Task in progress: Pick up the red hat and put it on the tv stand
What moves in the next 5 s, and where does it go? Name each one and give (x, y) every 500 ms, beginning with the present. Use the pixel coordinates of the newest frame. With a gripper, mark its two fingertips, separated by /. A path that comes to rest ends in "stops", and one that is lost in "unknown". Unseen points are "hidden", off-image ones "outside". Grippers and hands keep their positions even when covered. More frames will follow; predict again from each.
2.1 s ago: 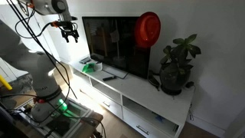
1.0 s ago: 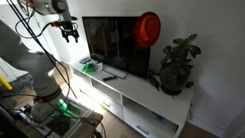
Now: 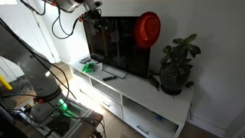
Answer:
gripper: (108, 32)/(102, 34) (108, 32)/(102, 34) (118, 29)/(113, 30) (127, 26)/(122, 26) (133, 24)/(127, 25) (137, 23)/(131, 24) (142, 21)/(135, 23) (143, 21)/(135, 23) (144, 20)/(136, 23) (146, 23)/(136, 26) (148, 21)/(137, 24)

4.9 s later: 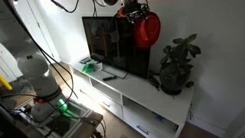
red hat: (147, 30) (147, 30) (148, 30) (149, 29) (154, 25) (149, 33) (140, 45) (134, 58) (130, 70) (129, 79) (129, 86)
gripper: (147, 21)/(137, 25) (149, 22)/(139, 25) (148, 25)/(144, 26) (148, 25)/(147, 25) (152, 19)/(152, 19) (150, 18)/(150, 18) (140, 30)/(139, 30) (132, 51)/(131, 51) (132, 53)/(131, 54) (129, 67)/(128, 68) (130, 78)/(129, 78)

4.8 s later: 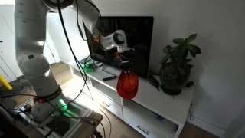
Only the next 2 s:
red hat: (127, 85) (131, 88) (135, 92) stops
gripper: (129, 75)/(128, 75) (132, 79)/(131, 79) (135, 79)/(132, 79) (137, 76)/(132, 76) (137, 73)/(131, 71)

